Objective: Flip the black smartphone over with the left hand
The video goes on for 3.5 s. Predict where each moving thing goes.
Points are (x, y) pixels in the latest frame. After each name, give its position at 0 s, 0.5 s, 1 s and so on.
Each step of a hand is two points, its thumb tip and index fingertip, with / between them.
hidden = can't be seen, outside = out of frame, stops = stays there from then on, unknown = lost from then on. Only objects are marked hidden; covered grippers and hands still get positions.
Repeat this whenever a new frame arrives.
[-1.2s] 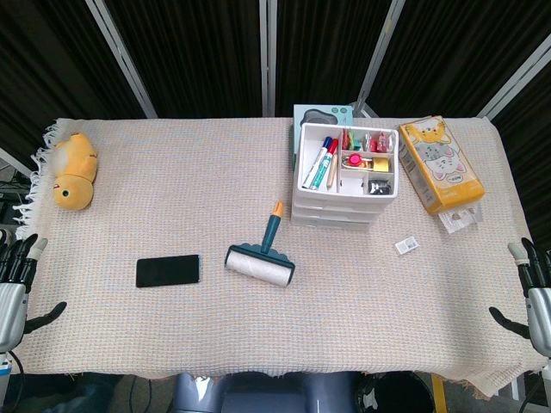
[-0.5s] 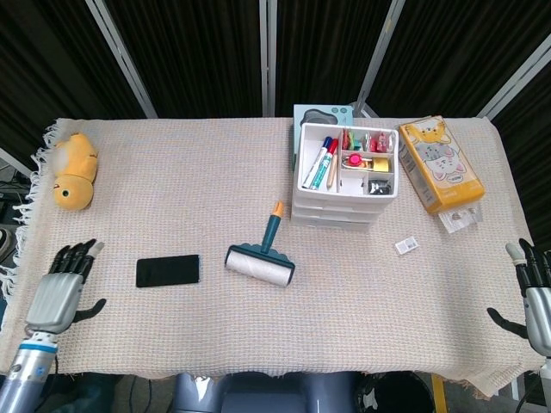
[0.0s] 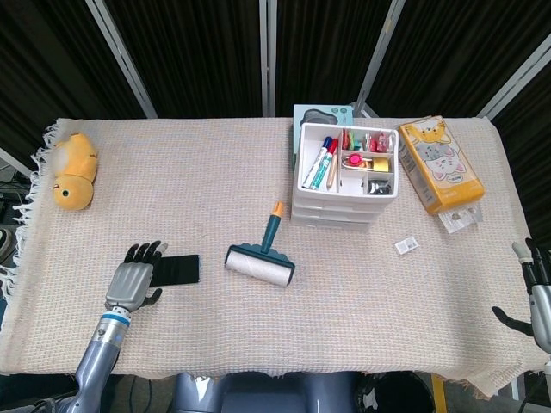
black smartphone with teal back: (168, 271) (168, 271) (169, 268) (168, 265) (167, 265) (167, 254) (167, 247) (167, 245)
left hand: (160, 291)/(166, 245) (167, 289)/(172, 245) (169, 284)/(174, 244) (166, 280)/(173, 250) (163, 273)/(171, 255) (162, 253)/(170, 239) (161, 238)/(164, 208) (158, 228)/(154, 169)

